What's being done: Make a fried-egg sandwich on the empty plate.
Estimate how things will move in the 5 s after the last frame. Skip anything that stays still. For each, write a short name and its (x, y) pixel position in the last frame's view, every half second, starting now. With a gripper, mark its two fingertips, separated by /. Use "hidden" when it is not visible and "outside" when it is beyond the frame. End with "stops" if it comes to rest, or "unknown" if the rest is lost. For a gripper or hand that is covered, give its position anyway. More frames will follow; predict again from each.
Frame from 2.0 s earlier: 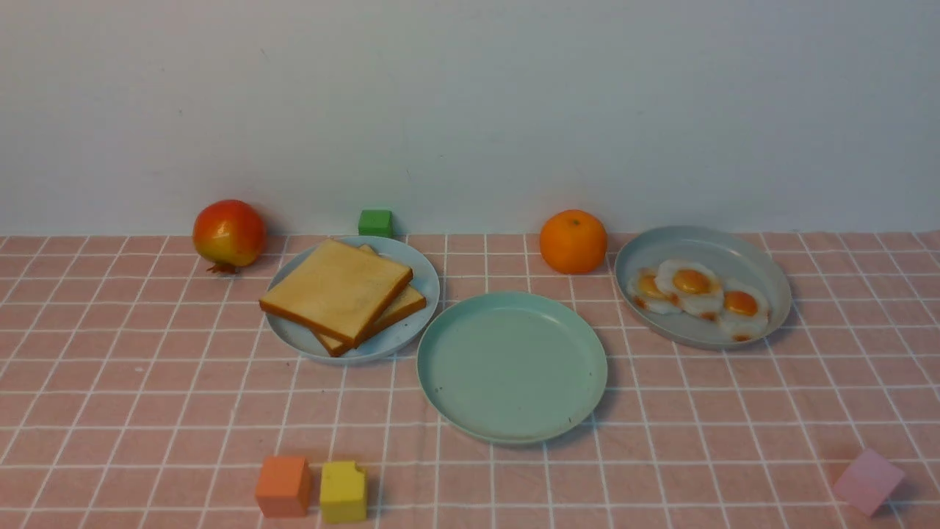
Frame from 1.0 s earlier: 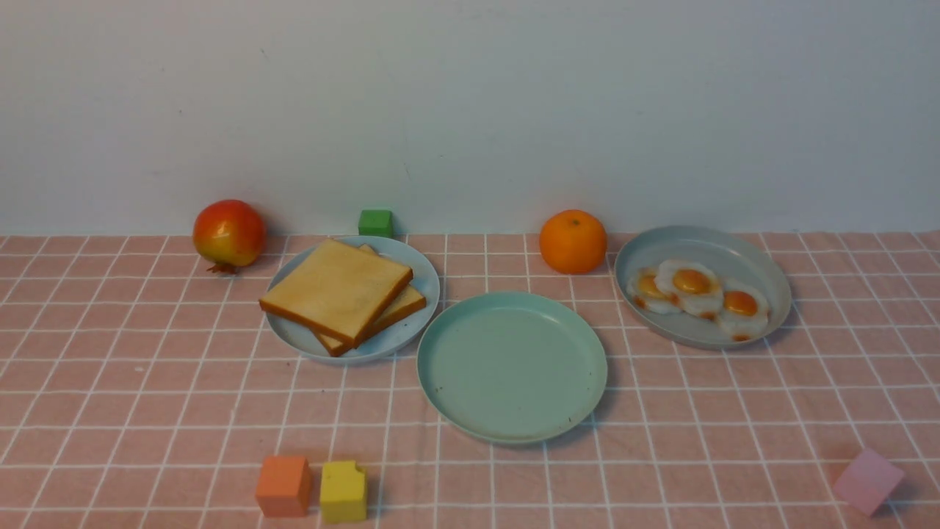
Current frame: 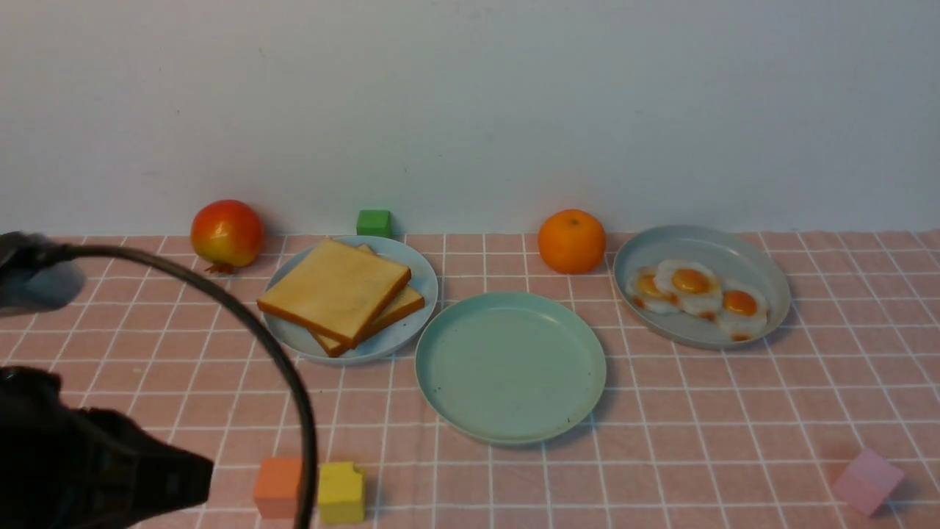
toast slice: (336, 291) (336, 291) (336, 291) (336, 291) (336, 291) (338, 279) (370, 249) (485, 346) (507, 371) stops
robot's left gripper: (189, 490)/(191, 490) (325, 487)/(326, 487) (392, 323)/(394, 323) (376, 279)/(395, 286) (356, 287)/(395, 302) (368, 295)/(378, 300) (454, 221)/(456, 222) (573, 368)/(575, 369) (539, 357)/(555, 375) (570, 285)/(602, 307) (391, 445)/(393, 447)
robot's right gripper: outside outside outside outside outside outside outside outside outside outside (825, 367)/(834, 360)

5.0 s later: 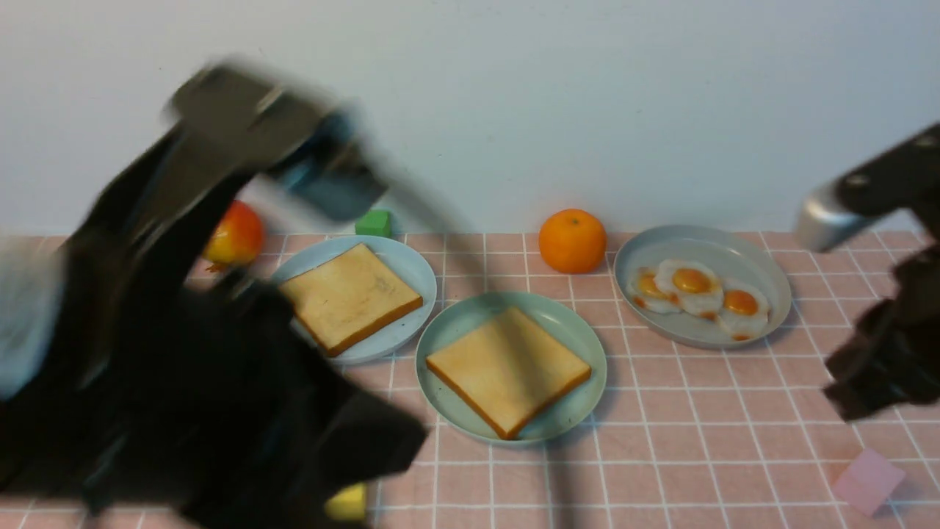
fried egg: (690, 287) (690, 287) (690, 287) (691, 286) (696, 276) (701, 260) hidden hidden hidden hidden (513, 378)
robot's left gripper: (411, 426)/(413, 428) (122, 447)/(124, 449) (143, 447)/(144, 448) (149, 435)/(150, 436) (156, 441)/(158, 443) (155, 458)/(157, 459) (133, 448)/(135, 449) (132, 448)/(134, 449) (133, 451)/(135, 452) (139, 474)/(141, 475) (220, 464)/(222, 465)
robot's right gripper: (835, 372)/(845, 365) (718, 283)/(731, 274) (684, 314)/(709, 275) (693, 321)/(710, 283) (697, 306)/(705, 289) (724, 238)/(729, 230) (580, 360)/(585, 350) (533, 349)/(537, 339) (529, 367)/(534, 355) (513, 424)/(549, 360) (638, 361)/(657, 343)

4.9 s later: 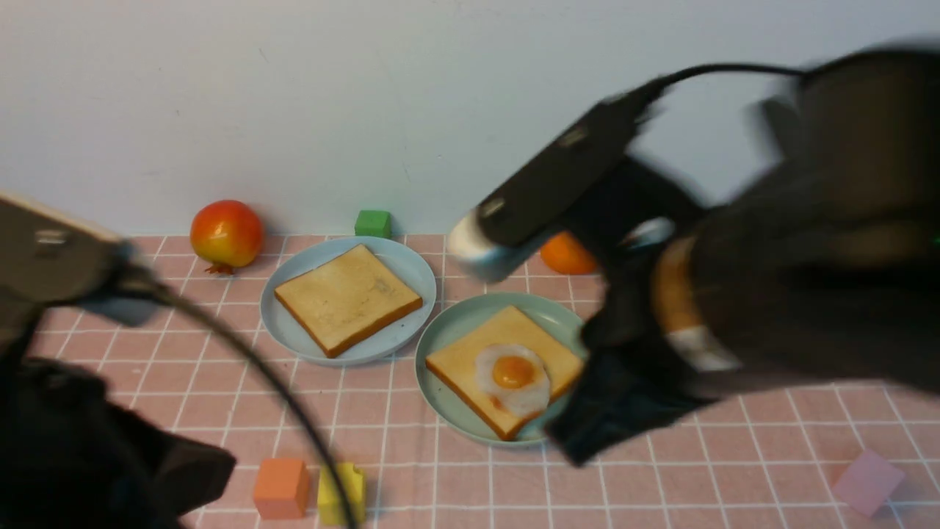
toast slice: (350, 300) (350, 300) (350, 300) (350, 300) (346, 298) (343, 296) (355, 250) (476, 318) (497, 342) stops
robot's left gripper: (204, 473)/(206, 474) (336, 345)/(337, 346) (359, 300)/(380, 310) (362, 310)/(384, 330) (344, 323)/(364, 341) (349, 328)/(349, 329) (347, 239)/(348, 240) (513, 354)/(514, 355) (502, 371)/(503, 372) (500, 360)/(519, 381) (503, 266)/(510, 270)
robot's right gripper: (598, 365)/(628, 334) (903, 399)/(904, 398) (938, 480)/(939, 477) (939, 480)/outside outside outside outside outside outside outside outside

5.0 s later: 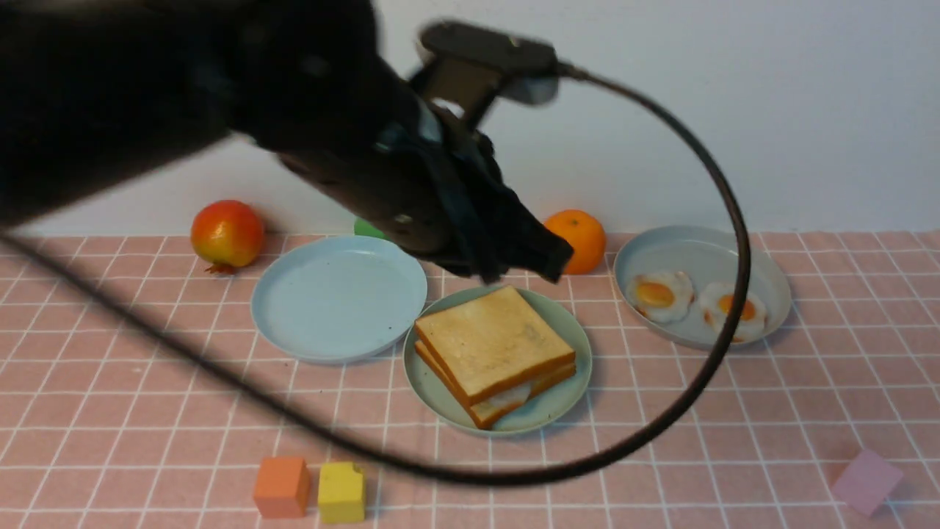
robot's left gripper: (503, 266)/(510, 270) (260, 454)/(262, 455) outside outside outside outside outside outside (43, 485)/(45, 485) outside outside

